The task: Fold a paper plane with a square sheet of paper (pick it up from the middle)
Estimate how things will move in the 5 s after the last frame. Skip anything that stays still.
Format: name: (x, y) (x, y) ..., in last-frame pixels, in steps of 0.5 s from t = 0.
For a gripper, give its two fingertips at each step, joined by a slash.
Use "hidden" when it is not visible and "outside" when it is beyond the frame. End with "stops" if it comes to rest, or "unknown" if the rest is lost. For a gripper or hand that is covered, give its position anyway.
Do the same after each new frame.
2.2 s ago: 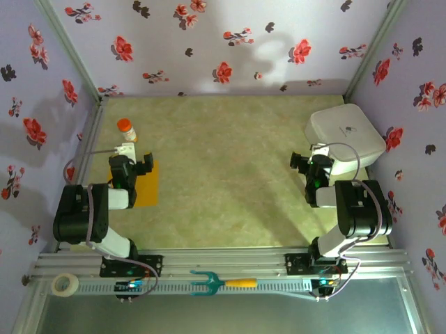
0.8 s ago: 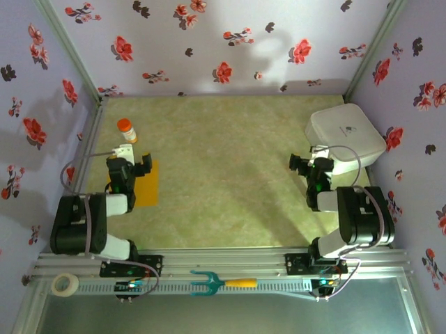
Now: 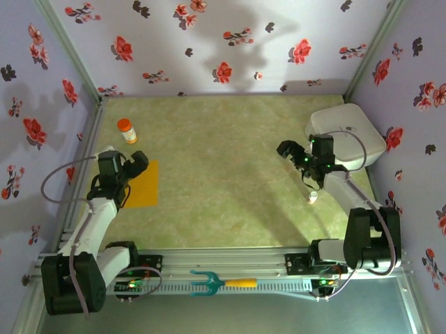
orange square sheet of paper: (132, 184) (132, 184) (134, 184) (137, 186) (145, 189) (145, 189) (145, 189) (145, 189) (145, 189) (145, 189) (152, 188)
robot's left gripper: (120, 170)/(140, 156) (132, 182)/(152, 168) (136, 187)/(154, 173) (151, 196)/(170, 182) (156, 201)/(174, 187) (157, 199)/(176, 187) (159, 199)/(178, 187) (158, 198)/(178, 186) (158, 194)/(177, 182) (157, 197)/(177, 186) (157, 200)/(177, 189)
robot's right gripper: (281, 149)/(296, 162) (258, 152)/(273, 164) (254, 152)/(270, 163) (258, 165)/(275, 177) (272, 181)/(291, 194) (281, 185)/(300, 200) (282, 184)/(303, 199) (281, 181)/(302, 196) (282, 177)/(302, 192) (278, 173)/(298, 187) (275, 172)/(293, 186)

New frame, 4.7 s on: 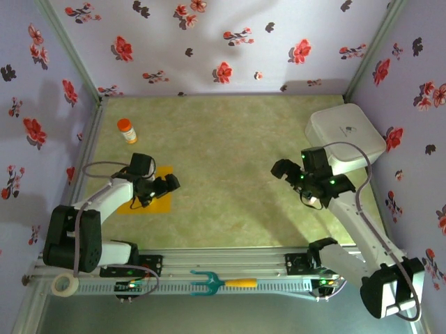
orange square sheet of paper: (145, 189) (157, 188) (169, 189) (169, 189) (173, 189) (187, 189) stops
robot's left gripper: (156, 198)/(176, 187) (167, 199)/(186, 188) (178, 180)/(200, 172) (167, 187)/(189, 184) (184, 194)/(205, 190) (199, 186)/(220, 183) (172, 184)/(191, 181) (177, 188)/(198, 187) stops
robot's right gripper: (276, 170)/(296, 185) (272, 175)/(290, 190) (268, 178)/(286, 192) (263, 177)/(281, 191) (260, 176)/(277, 190) (265, 173)/(283, 187) (244, 175)/(263, 186) (235, 177)/(255, 187) stops

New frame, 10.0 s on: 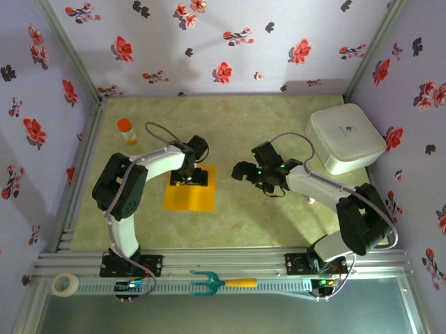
orange square sheet of paper: (190, 188) (192, 186) (199, 182) (215, 175) (225, 175) (230, 180) (227, 183) (224, 186) (220, 187) stops
robot's left gripper: (180, 184)/(201, 185) (186, 185)/(197, 185) (194, 178)/(203, 177) (212, 170)/(220, 168) (221, 174)/(227, 170) (225, 179)/(231, 175) (223, 183)/(229, 180) (213, 186)/(225, 181) (205, 184)/(217, 182) stops
robot's right gripper: (237, 175)/(258, 184) (241, 170)/(263, 179) (258, 167)/(280, 177) (257, 166)/(278, 175) (254, 164)/(273, 173) (248, 165)/(266, 174) (243, 168)/(260, 177) (242, 169)/(259, 178) (239, 171)/(255, 180) (237, 172)/(253, 180) (237, 174)/(252, 183)

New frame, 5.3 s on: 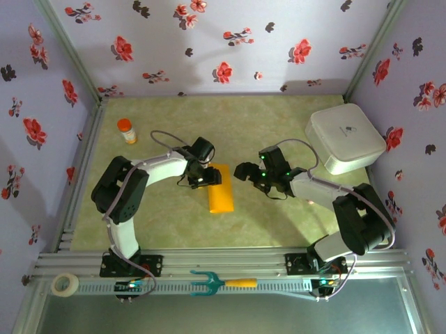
orange square sheet of paper: (220, 189) (220, 189) (220, 189) (220, 189) (220, 189) (220, 189) (220, 189) (223, 189) (230, 189) (235, 189) (235, 189)
robot's left gripper: (205, 186)/(218, 184) (205, 186)/(218, 184) (204, 186)/(218, 184) (204, 186)/(217, 184) (204, 186)/(217, 184) (204, 186)/(217, 184) (205, 186)/(217, 184) (205, 186)/(218, 183) (205, 165)/(216, 161) (220, 171)/(222, 170) (227, 177)/(228, 177)
robot's right gripper: (237, 174)/(252, 183) (237, 175)/(252, 183) (237, 175)/(252, 183) (234, 181)/(236, 182) (227, 182)/(227, 182) (227, 184)/(227, 185) (224, 186)/(224, 186) (225, 187)/(225, 187) (233, 188)/(234, 188) (239, 188)/(239, 188) (239, 188)/(239, 188)

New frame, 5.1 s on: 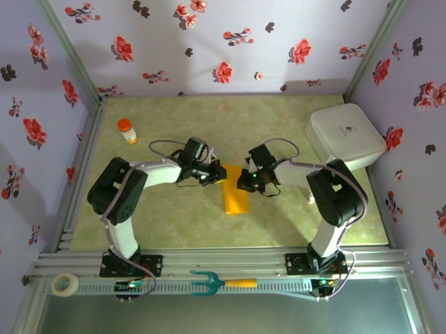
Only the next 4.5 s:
robot's left gripper: (228, 178)/(228, 178) (231, 180)/(231, 180) (226, 187)/(226, 187) (226, 178)/(226, 178) (222, 179)/(222, 179) (222, 170)/(222, 170) (218, 169)/(218, 169) (213, 163)/(213, 162) (219, 164)/(219, 164) (227, 185)/(228, 185)

